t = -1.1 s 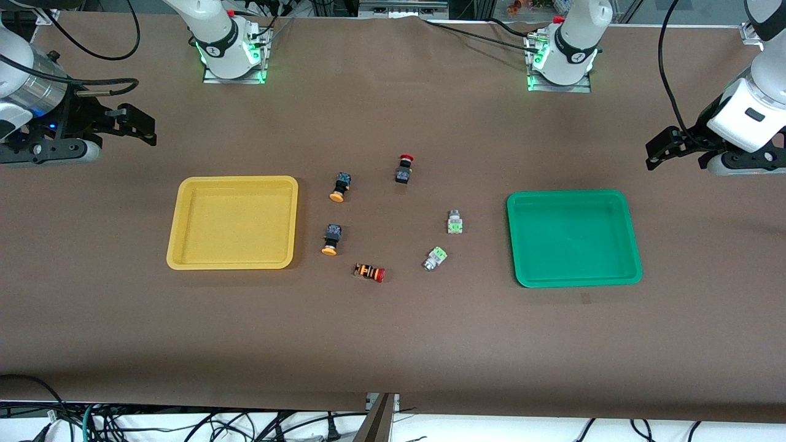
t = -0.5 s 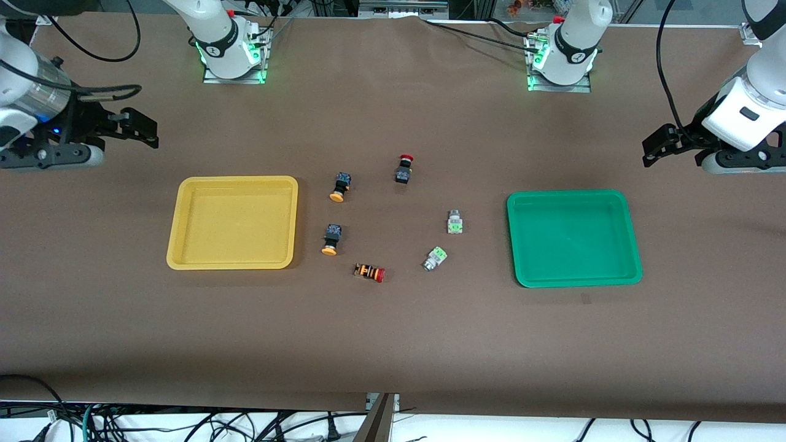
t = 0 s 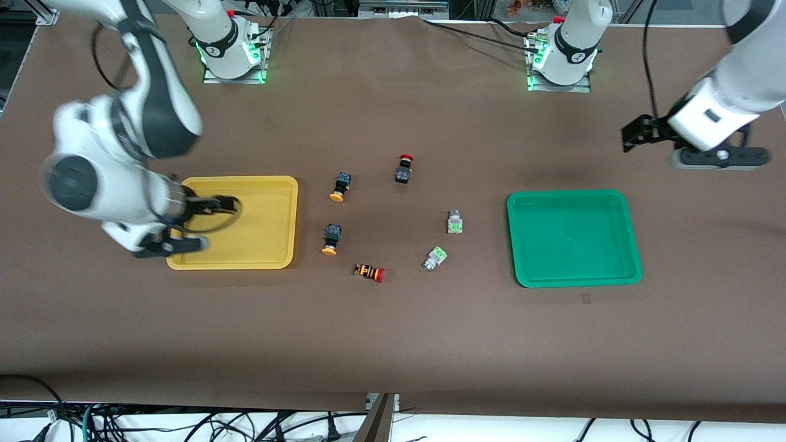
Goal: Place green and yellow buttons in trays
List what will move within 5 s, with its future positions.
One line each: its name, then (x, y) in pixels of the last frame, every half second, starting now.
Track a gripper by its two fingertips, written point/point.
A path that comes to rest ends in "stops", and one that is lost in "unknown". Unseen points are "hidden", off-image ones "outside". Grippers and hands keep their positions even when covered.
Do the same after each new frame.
yellow button with black body: (340, 187) (340, 187) (340, 187) (336, 187) (272, 200) hidden hidden (217, 214) (217, 214) (217, 214) hidden
yellow button with black body: (332, 239) (332, 239) (332, 239) (332, 239) (332, 239) (332, 239) (332, 239) (332, 239) (332, 239) (293, 236) (245, 219)
green button with white body: (454, 222) hidden hidden hidden hidden hidden hidden (537, 228) stops
robot's left gripper: (624, 149)/(670, 150) (509, 195)/(546, 203) (440, 215)/(473, 218) (434, 221)/(462, 223) (449, 222)/(462, 224) (534, 227)/(549, 231) (528, 227)/(549, 234) (467, 230)/(500, 245) (420, 241)/(447, 258) (425, 246)/(451, 264) (438, 254)/(450, 262)
robot's right gripper: (192, 214)/(231, 209) (286, 210)/(319, 215) (330, 184)/(359, 194) (338, 186)/(351, 191) (261, 209)/(276, 210) (212, 211)/(227, 212) (240, 224)/(274, 227) (316, 233)/(347, 238) (322, 238)/(342, 242) (278, 239)/(292, 240) (239, 220)/(253, 220)

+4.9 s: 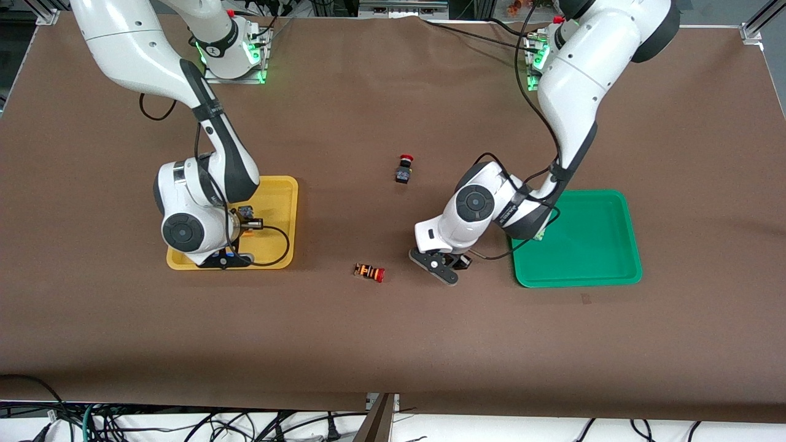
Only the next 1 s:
robot's left gripper: (432, 254)/(444, 262) (510, 237)/(525, 244) (592, 232)/(607, 236)
robot's right gripper: (239, 224)/(253, 223) (218, 223)/(246, 223) (130, 179)/(176, 182)

